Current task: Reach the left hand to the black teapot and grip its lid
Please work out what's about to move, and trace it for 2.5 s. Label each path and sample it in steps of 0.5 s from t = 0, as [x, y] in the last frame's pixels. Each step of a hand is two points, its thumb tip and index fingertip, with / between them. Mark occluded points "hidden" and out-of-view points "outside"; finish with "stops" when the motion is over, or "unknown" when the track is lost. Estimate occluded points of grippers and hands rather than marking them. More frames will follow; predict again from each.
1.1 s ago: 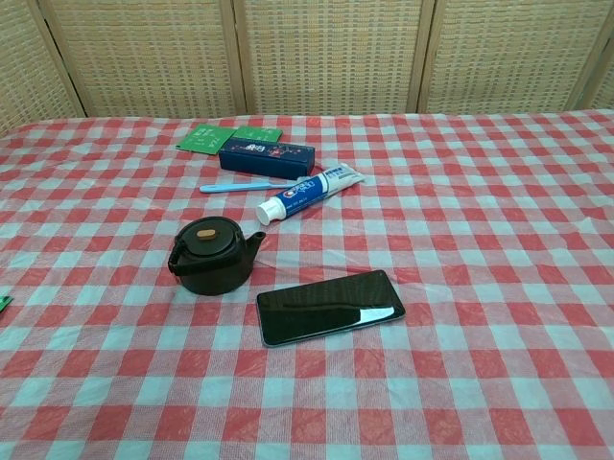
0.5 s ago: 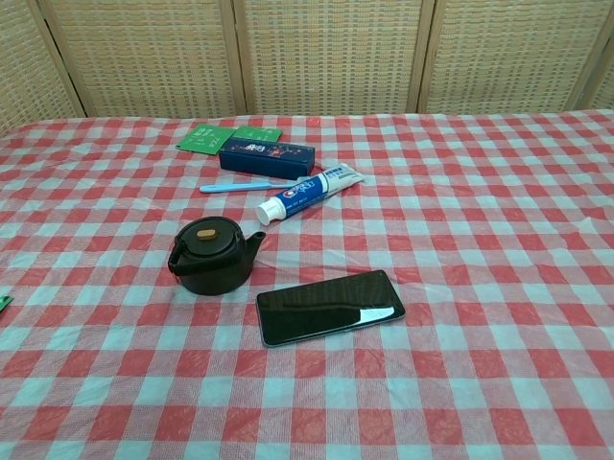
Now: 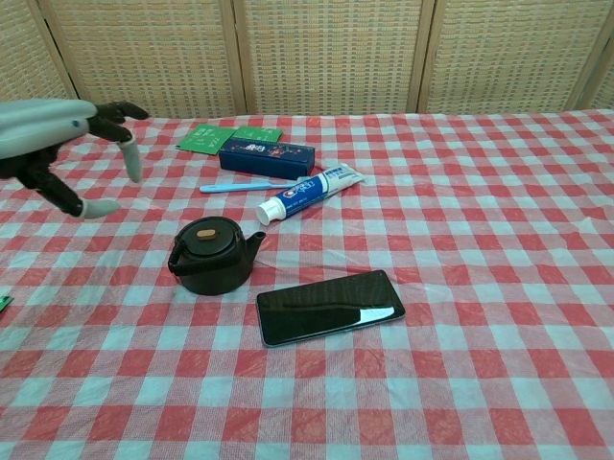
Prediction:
black teapot lid with wooden knob: [208, 238] [208, 238] [208, 238] [209, 233] [202, 208] [157, 188]
left robot hand: [118, 205]/[136, 180] [182, 231]/[193, 213] [198, 238]/[205, 225] [202, 235]/[206, 226] [193, 206]/[199, 198] [148, 186]/[153, 178]

